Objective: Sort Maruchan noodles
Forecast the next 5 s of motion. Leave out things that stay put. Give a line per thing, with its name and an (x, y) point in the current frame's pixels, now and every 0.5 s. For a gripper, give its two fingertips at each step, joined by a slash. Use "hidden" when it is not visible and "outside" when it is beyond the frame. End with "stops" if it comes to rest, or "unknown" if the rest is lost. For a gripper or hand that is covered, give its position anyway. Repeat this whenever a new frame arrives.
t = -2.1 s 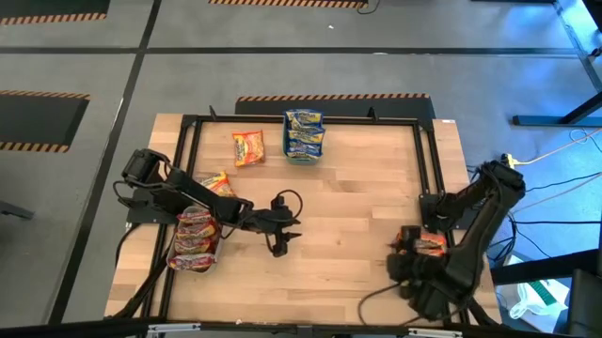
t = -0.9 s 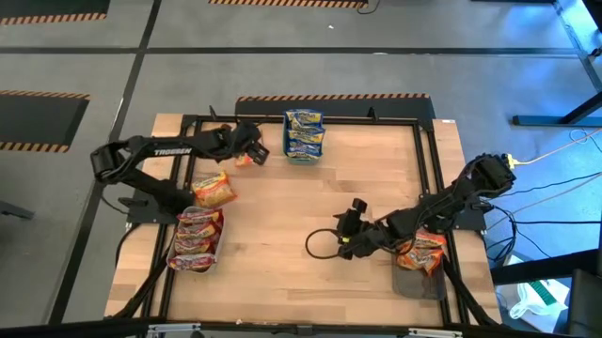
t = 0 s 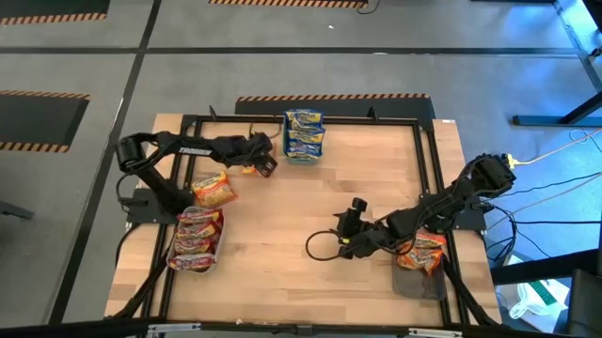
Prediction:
orange Maruchan noodle packet: (250, 155) (276, 194) (290, 223) (290, 230) (290, 237) (290, 245) (290, 256) (289, 262) (290, 261) (293, 259) (295, 256)
robot's left gripper: (256, 156)/(263, 162) (275, 191)/(279, 199) (285, 219)/(287, 228) (285, 242)/(285, 253) (269, 242)/(270, 253) (268, 235)/(271, 245) (272, 221)/(276, 231) (271, 240)/(273, 251) (266, 271)/(267, 282) (274, 255)/(277, 265) (278, 227)/(283, 237)
robot's right gripper: (330, 229)/(334, 217) (330, 232)/(333, 220) (329, 238)/(333, 227) (317, 231)/(321, 220) (300, 235)/(303, 224) (302, 248)/(305, 237) (303, 260)/(305, 249) (304, 253)/(307, 241) (299, 253)/(301, 241) (301, 257)/(303, 245) (304, 267)/(306, 255)

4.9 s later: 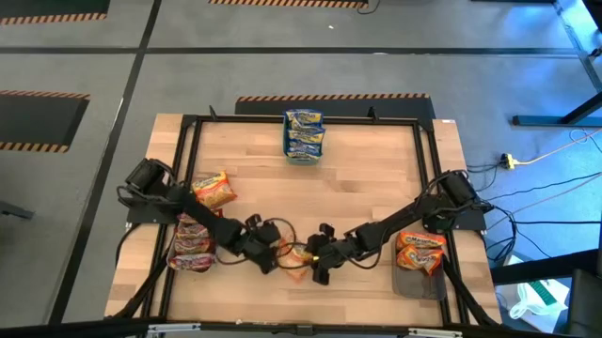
orange Maruchan noodle packet: (295, 258) (295, 252) (295, 248) (296, 247) (298, 246) (302, 245) (307, 243) (318, 242) (364, 251) (406, 257) (418, 261)
robot's left gripper: (276, 236)/(280, 245) (278, 223)/(281, 233) (275, 237)/(277, 248) (281, 240)/(283, 251) (281, 240)/(283, 251) (281, 239)/(283, 250) (281, 243)/(282, 254) (273, 248)/(273, 259) (275, 245)/(276, 256) stops
robot's right gripper: (304, 263)/(306, 251) (308, 259)/(311, 247) (310, 240)/(313, 231) (306, 245)/(312, 237) (294, 249)/(304, 241) (289, 250)/(298, 244) (290, 246)/(293, 244) (310, 248)/(312, 243) (359, 258)/(359, 252) (407, 271)/(408, 264) (422, 271)/(423, 264)

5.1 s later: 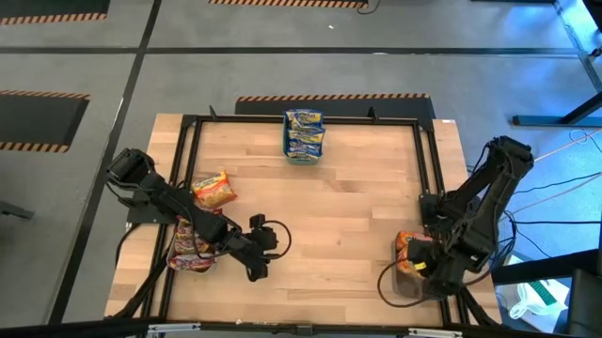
robot's left gripper: (279, 243)/(280, 254) (279, 243)/(280, 254) (279, 243)/(280, 254) (279, 243)/(280, 254) (279, 243)/(280, 254) (282, 235)/(283, 246) (282, 235)/(283, 247) (282, 235)/(283, 247) (282, 235)/(283, 247) (282, 235)/(283, 246) (275, 221)/(278, 232)
robot's right gripper: (419, 272)/(420, 264) (423, 275)/(423, 267) (417, 270)/(418, 263) (417, 271)/(418, 258) (423, 273)/(425, 259) (379, 268)/(383, 255) (402, 299)/(405, 286) (411, 298)/(418, 287) (415, 270)/(423, 260) (419, 270)/(427, 259) (375, 268)/(380, 255)

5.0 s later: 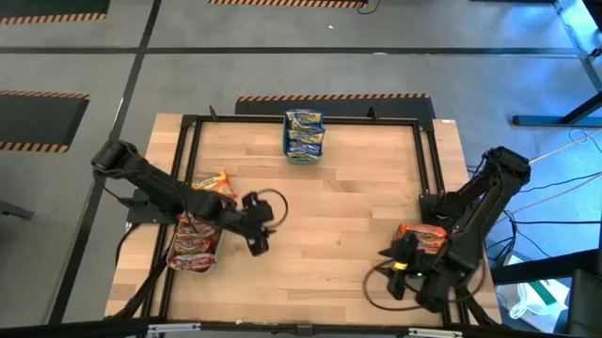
orange Maruchan noodle packet: (214, 191) (214, 191) (216, 191) (230, 193) (253, 207) (262, 212) (267, 217) (277, 231) (287, 246) (293, 254) (293, 253)
robot's left gripper: (275, 221)/(278, 232) (223, 180)/(231, 187) (207, 183)/(215, 190) (236, 184)/(242, 192) (263, 201)/(267, 209) (270, 208)/(273, 217) (263, 200)/(269, 208) (264, 204)/(270, 212) (293, 232)/(293, 242) (290, 245)/(289, 256) (280, 252)/(279, 263)
robot's right gripper: (375, 268)/(380, 255) (357, 266)/(362, 253) (356, 267)/(361, 254) (355, 266)/(360, 253) (355, 267)/(359, 254) (354, 268)/(358, 255) (353, 269)/(358, 255) (352, 267)/(357, 254) (343, 264)/(347, 251) (321, 251)/(326, 238) (301, 251)/(308, 236)

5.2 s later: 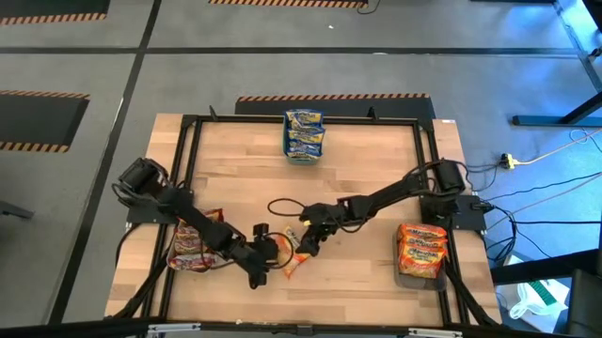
orange Maruchan noodle packet: (293, 253) (296, 251) (298, 248) (299, 246) (302, 244) (336, 248) (378, 252) (415, 257) (421, 263) (423, 268) (423, 273)
robot's right gripper: (297, 253)/(304, 240) (294, 254)/(301, 242) (289, 252)/(297, 241) (290, 249)/(295, 243) (293, 248)/(295, 243) (318, 261)/(319, 254) (368, 269)/(368, 262) (415, 261)/(417, 253) (426, 266)/(426, 257) (421, 274)/(422, 265) (418, 276)/(418, 267)

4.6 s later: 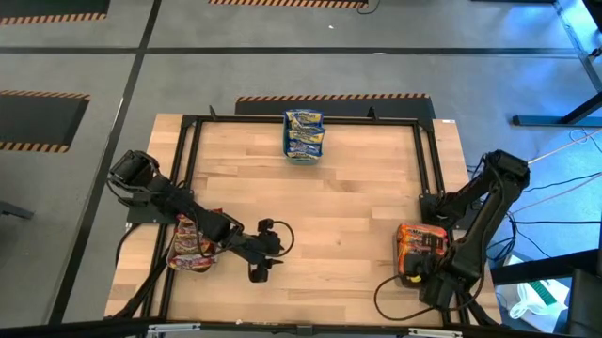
robot's left gripper: (284, 250)/(283, 262) (285, 251)/(284, 262) (285, 251)/(284, 262) (287, 252)/(286, 264) (290, 226)/(290, 237) (285, 197)/(285, 197) (285, 186)/(285, 187) (268, 176)/(268, 176) (247, 173)/(247, 173) (236, 171)/(236, 172) (237, 171)/(237, 171)
robot's right gripper: (421, 275)/(422, 266) (417, 277)/(418, 267) (420, 283)/(423, 263) (414, 279)/(419, 260) (371, 254)/(374, 239) (355, 229)/(355, 229) (361, 207)/(361, 207) (372, 187)/(372, 187) (383, 178)/(383, 178) (384, 178)/(384, 178) (379, 180)/(379, 180)

